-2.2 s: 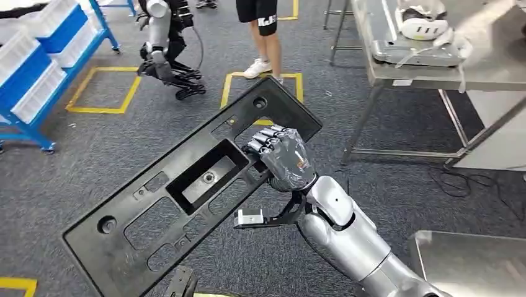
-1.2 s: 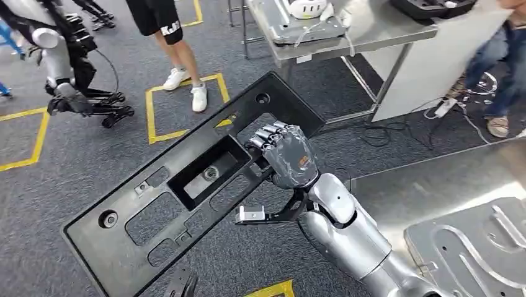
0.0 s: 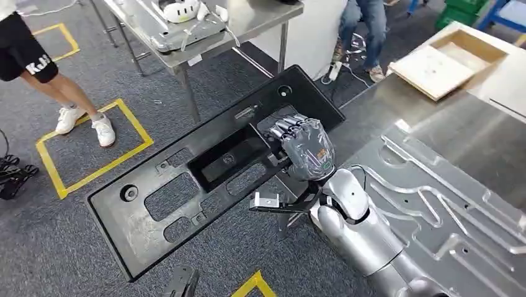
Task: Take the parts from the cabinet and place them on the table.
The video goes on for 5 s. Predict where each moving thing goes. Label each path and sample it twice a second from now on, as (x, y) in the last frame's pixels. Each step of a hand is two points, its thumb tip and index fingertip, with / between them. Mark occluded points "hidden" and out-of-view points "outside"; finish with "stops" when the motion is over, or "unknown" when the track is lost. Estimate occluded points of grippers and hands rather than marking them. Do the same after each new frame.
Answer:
black plastic license plate holder: (216, 166) (219, 164) (226, 158) (234, 153) (243, 148) (251, 143) (260, 140) (275, 138) (288, 144) (296, 149) (302, 149)
right robot hand: (273, 156)/(267, 135) (276, 155)/(270, 134) (284, 152)/(278, 131) (290, 149)/(285, 128) (296, 146)/(291, 126) (302, 144)/(297, 123) (309, 144)/(305, 124) (319, 145)/(315, 125) (327, 150)/(324, 131) (333, 154)/(330, 135) (337, 154)/(334, 136)

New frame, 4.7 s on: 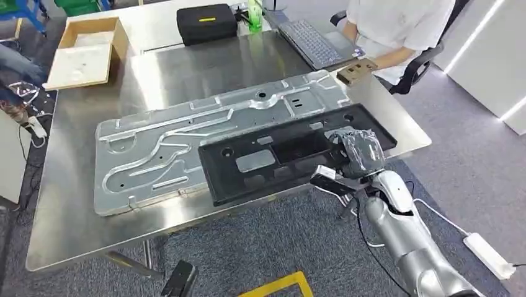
black plastic license plate holder: (298, 152) (306, 148) (304, 152) (311, 147) (324, 142) (332, 139) (333, 136) (334, 134) (330, 137) (325, 142) (325, 151)
right robot hand: (334, 156)/(331, 137) (339, 153)/(336, 135) (338, 158)/(334, 139) (345, 154)/(341, 136) (354, 151)/(351, 133) (361, 148)/(358, 130) (363, 147)/(360, 129) (365, 145)/(362, 127) (363, 147)/(360, 128) (358, 150)/(355, 131) (355, 157)/(357, 127)

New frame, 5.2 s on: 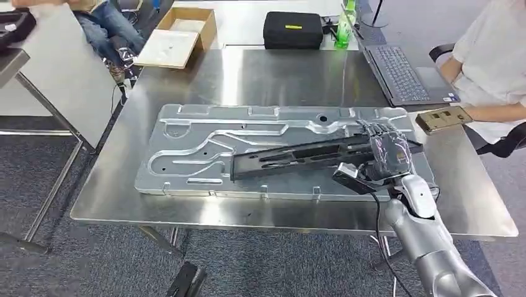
black plastic license plate holder: (325, 156) (320, 153) (328, 101) (334, 92) (303, 121) (293, 121) (291, 120) (299, 120) (317, 125) (366, 146) (404, 165)
right robot hand: (355, 161)/(359, 124) (356, 162)/(363, 111) (359, 139)/(375, 105) (366, 135)/(381, 111) (365, 139)/(379, 112) (365, 143)/(373, 109) (355, 142)/(377, 94) (325, 153)/(345, 90) (292, 163)/(299, 90) (276, 162)/(277, 88) (269, 165)/(269, 92)

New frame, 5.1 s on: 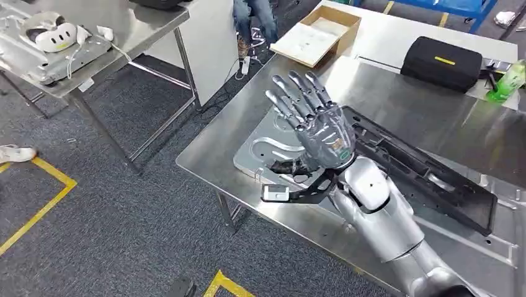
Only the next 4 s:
black plastic license plate holder: (411, 168) (459, 190) (485, 222) (516, 228) (518, 235) hidden hidden hidden hidden
right robot hand: (268, 166)/(268, 94) (256, 162)/(256, 89) (244, 152)/(242, 77) (233, 146)/(228, 71) (229, 151)/(221, 79) (226, 153)/(216, 82) stops

